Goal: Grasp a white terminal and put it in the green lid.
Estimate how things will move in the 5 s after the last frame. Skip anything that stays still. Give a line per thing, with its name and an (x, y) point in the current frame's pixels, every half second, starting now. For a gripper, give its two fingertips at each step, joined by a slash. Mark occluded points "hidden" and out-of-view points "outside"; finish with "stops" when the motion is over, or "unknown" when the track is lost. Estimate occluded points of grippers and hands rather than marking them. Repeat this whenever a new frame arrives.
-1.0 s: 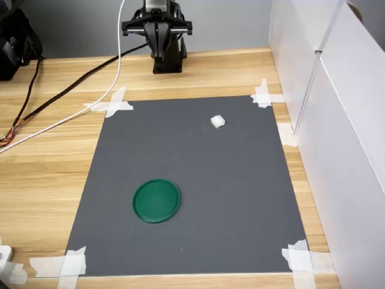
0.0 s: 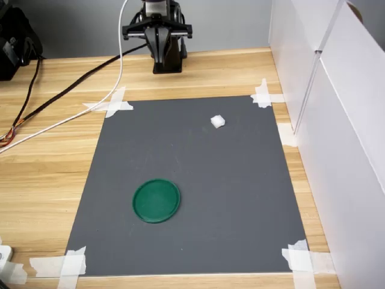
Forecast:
white terminal block: (218, 122) (218, 122) (218, 122) (218, 122) (218, 122) (218, 122) (218, 122) (218, 122) (218, 122) (218, 122) (199, 124)
gripper: (162, 67)/(162, 67) (159, 57)/(159, 57) (175, 75)/(175, 75) (194, 72)/(194, 72) (211, 69)/(207, 80) (218, 72)/(211, 94) (221, 87)/(215, 111) (214, 98)/(208, 121) (221, 101)/(216, 124) (221, 107)/(217, 127) (215, 111)/(211, 123)

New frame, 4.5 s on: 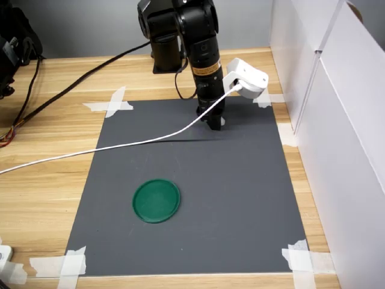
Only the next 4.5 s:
white terminal block: (218, 122) (199, 124) (181, 127) (154, 140) (138, 182) (150, 190) (146, 205) stops
gripper: (221, 107)/(217, 127) (215, 111)/(211, 123) (218, 102)/(209, 116) (164, 132)/(149, 146) (148, 172)/(131, 186) (158, 179)/(144, 195) (165, 171)/(138, 196) (161, 104)/(157, 105) (168, 10)/(168, 10) (137, 19)/(136, 19)

